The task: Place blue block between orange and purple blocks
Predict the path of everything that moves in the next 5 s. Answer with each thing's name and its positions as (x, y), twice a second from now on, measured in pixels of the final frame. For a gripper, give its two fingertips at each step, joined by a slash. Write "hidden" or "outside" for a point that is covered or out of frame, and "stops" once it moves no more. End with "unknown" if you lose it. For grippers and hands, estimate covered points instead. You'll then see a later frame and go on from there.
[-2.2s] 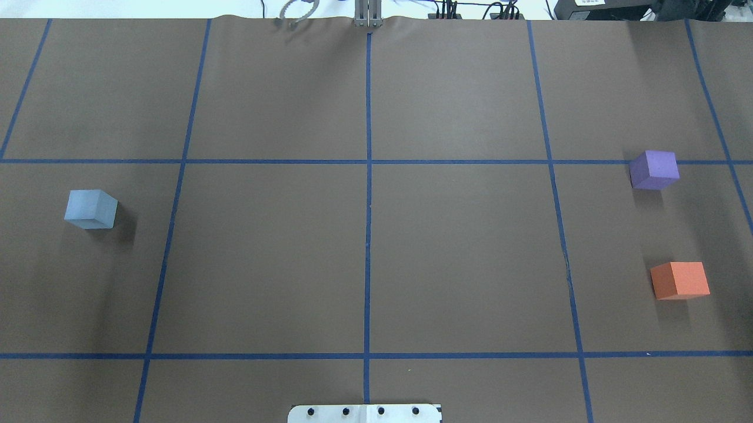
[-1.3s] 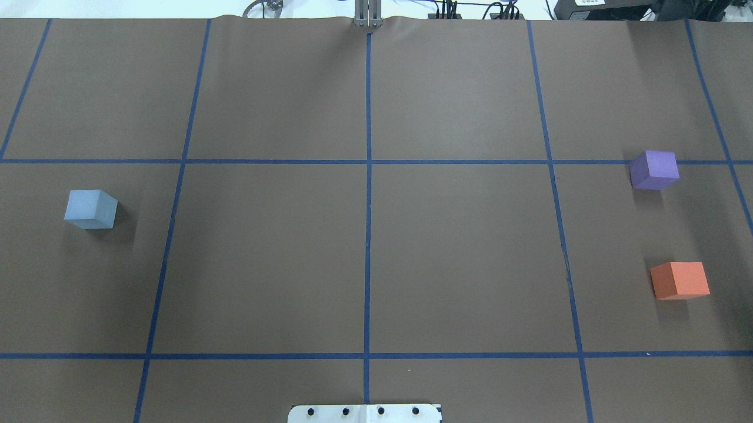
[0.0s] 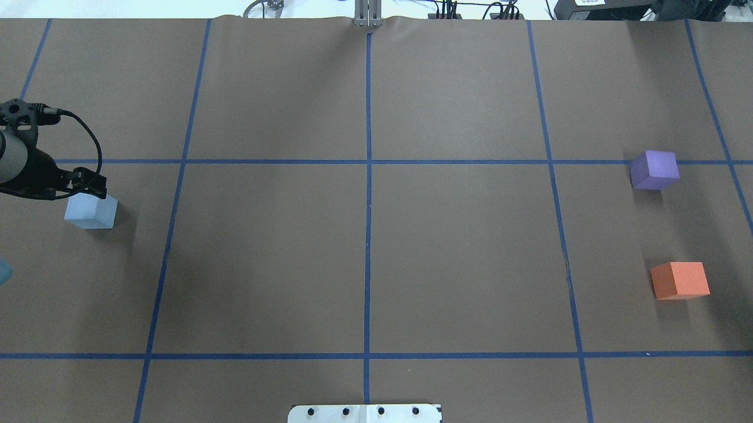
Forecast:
light blue block: (91, 209) (91, 209) (91, 209) (92, 209) (106, 205) (171, 184) (293, 199) (364, 204) (374, 205) stops
robot's left gripper: (55, 194)/(103, 193) (56, 202)/(103, 203) (60, 210)/(106, 214) (75, 216)/(103, 218) (84, 213)/(112, 215) (156, 191)/(185, 189) (288, 206)/(317, 203) (354, 209)/(381, 207) (362, 213)/(386, 212) (358, 212)/(387, 211) (342, 183)/(387, 177)
robot's right gripper: outside outside outside outside outside outside outside outside (733, 95)/outside (683, 65)/(742, 81) (614, 72)/(676, 89)

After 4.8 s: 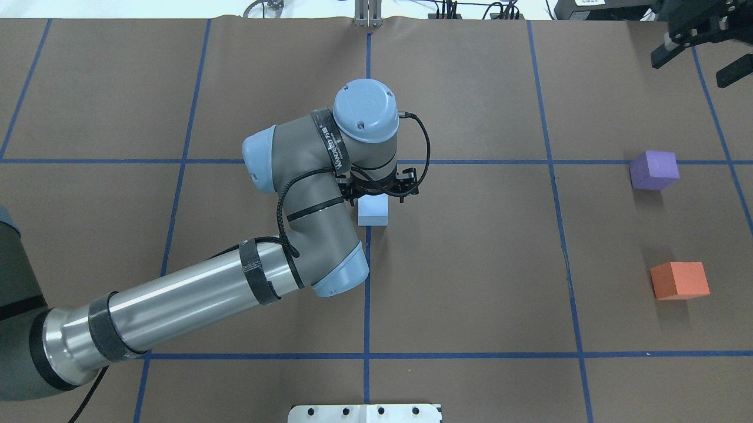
light blue block: (373, 206) (373, 206) (373, 206) (373, 206) (373, 206) (373, 206) (372, 206) (370, 207) (375, 191) (461, 158) (560, 167)
robot's left gripper: (354, 201)/(398, 198) (303, 167)/(349, 158) (199, 151)/(245, 145) (91, 136)/(141, 136) (29, 128)/(81, 132) (24, 127)/(76, 131) (23, 130)/(74, 133) (23, 130)/(75, 134) (10, 138)/(62, 141) outside/(50, 140) outside/(44, 136)
robot's right gripper: (654, 64)/(714, 82) (541, 92)/(605, 107) (416, 132)/(477, 138) (363, 163)/(414, 165) (354, 189)/(400, 189) (353, 199)/(397, 198) (352, 200)/(395, 198) (355, 203)/(383, 202) (349, 188)/(378, 188) (449, 147)/(483, 147) (607, 142)/(638, 138)

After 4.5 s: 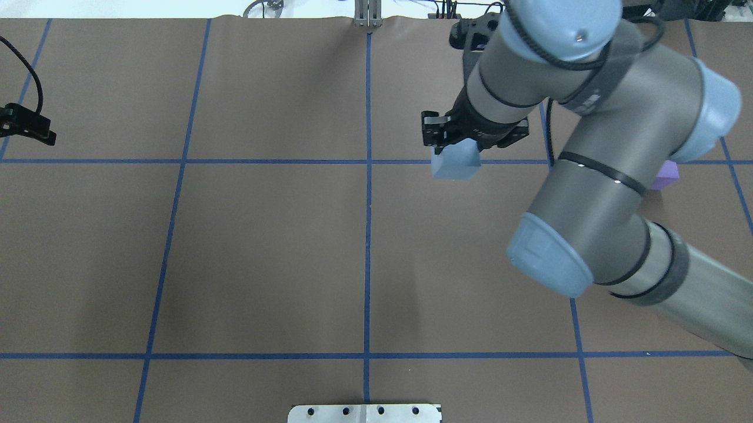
light blue block: (455, 157) (554, 166) (653, 175) (694, 187) (675, 202) (660, 216) (662, 224) stops
robot's left gripper: outside/(51, 140) outside/(44, 136) outside/(44, 136) outside/(36, 139) outside outside outside outside outside outside outside
robot's right gripper: (441, 150)/(474, 150) (599, 141)/(630, 136) (684, 170)/(714, 163) (686, 179)/(713, 174) (676, 193)/(702, 189) (646, 212)/(671, 210) (650, 220)/(675, 218) (646, 215)/(689, 214) (710, 192)/outside outside outside

